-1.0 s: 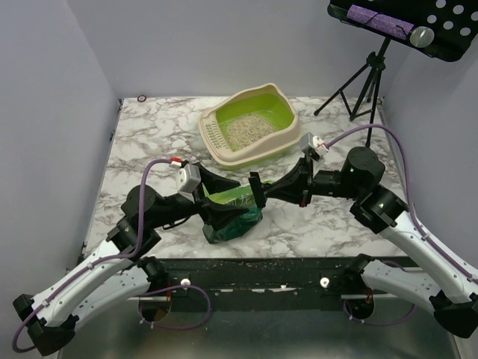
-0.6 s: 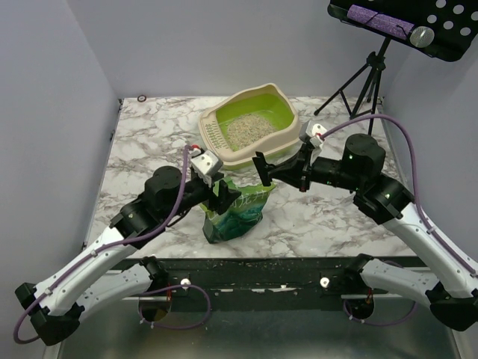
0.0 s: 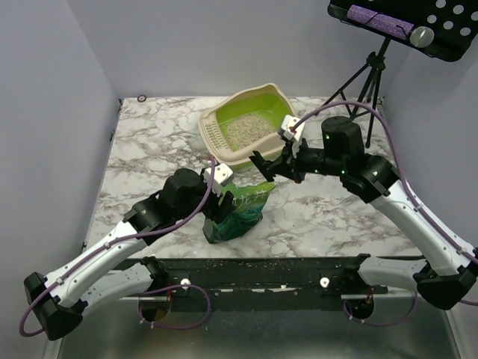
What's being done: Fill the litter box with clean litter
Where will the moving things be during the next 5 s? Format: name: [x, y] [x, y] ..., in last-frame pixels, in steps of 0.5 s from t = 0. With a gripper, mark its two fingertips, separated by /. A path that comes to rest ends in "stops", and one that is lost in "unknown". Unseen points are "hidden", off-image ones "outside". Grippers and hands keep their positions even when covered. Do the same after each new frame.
black bag clip: [261, 166] [260, 175] [255, 181] [250, 186] [249, 192] stops
robot's left gripper: [223, 192]/[236, 206] [228, 206]/[228, 206] [228, 206]/[228, 206] [228, 205]/[228, 205] [227, 205]/[227, 205] [225, 206]/[225, 206] [222, 206]/[222, 206] [220, 204]/[220, 204] [218, 201]/[221, 204] [207, 183]/[227, 202] [198, 161]/[223, 176]
robot's right gripper: [269, 167]/[269, 167] [266, 174]/[266, 174] [259, 180]/[259, 180] [255, 186]/[255, 186] [253, 190]/[253, 190] [256, 194]/[256, 194] [252, 198]/[252, 198] [259, 218]/[253, 194] [255, 185]/[265, 157] [266, 159]/[291, 143] [286, 148]/[315, 140]

